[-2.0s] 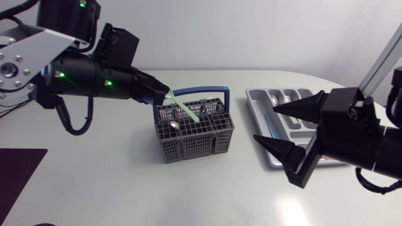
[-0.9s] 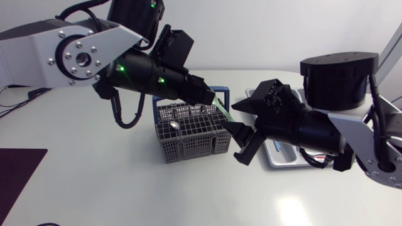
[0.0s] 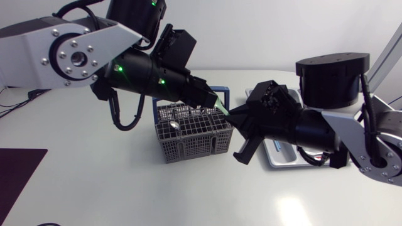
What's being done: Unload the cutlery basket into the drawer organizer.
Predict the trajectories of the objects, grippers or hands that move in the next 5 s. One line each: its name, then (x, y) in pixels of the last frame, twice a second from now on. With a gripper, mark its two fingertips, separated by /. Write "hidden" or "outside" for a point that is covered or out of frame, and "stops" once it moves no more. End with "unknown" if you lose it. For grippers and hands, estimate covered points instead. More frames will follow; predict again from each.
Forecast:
light green plastic spoon: (220, 107) (229, 111) (269, 132) (297, 138) (320, 144) (323, 150) stops
robot's left gripper: (215, 105)/(216, 105) (199, 95)/(217, 102) (166, 79)/(191, 89) (161, 97)/(177, 119) (162, 99)/(172, 126) (167, 101)/(170, 133) (170, 129)/(168, 161) (168, 126)/(166, 157) (171, 126)/(170, 140) (181, 122)/(178, 134) (178, 119)/(175, 130)
robot's right gripper: (224, 118)/(226, 115) (225, 118)/(226, 116) (269, 139)/(269, 137) (302, 157)/(302, 155) (320, 148)/(320, 146) (323, 155)/(322, 147) (322, 156)/(322, 134) (320, 161)/(321, 137) (318, 159)/(319, 135) stops

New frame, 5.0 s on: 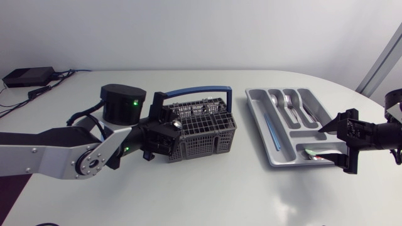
small metal spoon: (180, 134) (179, 132) (179, 130) (178, 125) (176, 121) (179, 95) (201, 83) (218, 90) (225, 95) (228, 97) (231, 99)
robot's left gripper: (178, 119)/(175, 130) (181, 125)/(180, 126) (179, 120)/(179, 121) (176, 116)/(176, 116) (172, 111)/(172, 111) (166, 92)/(166, 92) (190, 79)/(190, 79) (208, 85)/(208, 85) (211, 92)/(211, 92) (212, 96)/(212, 96) (214, 98)/(214, 98)
robot's right gripper: (315, 158)/(317, 133) (314, 159)/(317, 134) (312, 162)/(315, 137) (311, 165)/(313, 140) (310, 165)/(312, 141) (309, 152)/(316, 124) (288, 125)/(307, 94) (240, 123)/(257, 95) (227, 115)/(237, 98) (226, 103)/(230, 96) (229, 103)/(229, 101)

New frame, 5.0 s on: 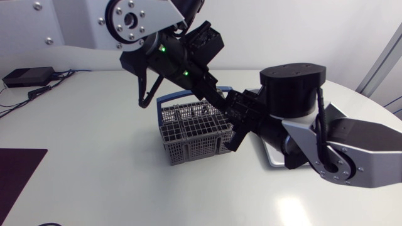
small metal spoon: (231, 99) hidden (313, 132) (316, 139) (318, 146) (321, 153) (319, 149) (322, 150) stops
gray cutlery basket with blue handle: (198, 128) (198, 128) (198, 128) (197, 127) (197, 127) (196, 126) (192, 122) stops
robot's left gripper: (214, 98)/(214, 98) (203, 81)/(222, 100) (175, 77)/(197, 99) (170, 119)/(184, 147) (173, 153)/(178, 172) (172, 156)/(173, 161) (160, 149)/(161, 153) (152, 146)/(155, 154) (142, 126)/(155, 150) (107, 94)/(133, 112) (61, 89)/(96, 101)
robot's right gripper: (229, 103)/(229, 101) (236, 107)/(236, 107) (306, 134)/(306, 133) (315, 160)/(315, 159) (315, 156)/(315, 155) (316, 154)/(316, 154) (314, 150)/(314, 149) (317, 154)/(317, 147) (321, 154)/(324, 127) (324, 109)/(346, 86) (332, 101)/(368, 85)

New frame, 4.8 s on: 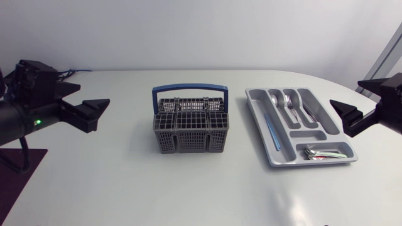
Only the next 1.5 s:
robot's left gripper: (84, 91)/(114, 107) (32, 96)/(72, 102) (41, 122)/(78, 126) (54, 142)/(88, 144)
robot's right gripper: (327, 102)/(357, 84) (345, 105)/(388, 92) (330, 123)/(371, 117) (316, 139)/(352, 138)

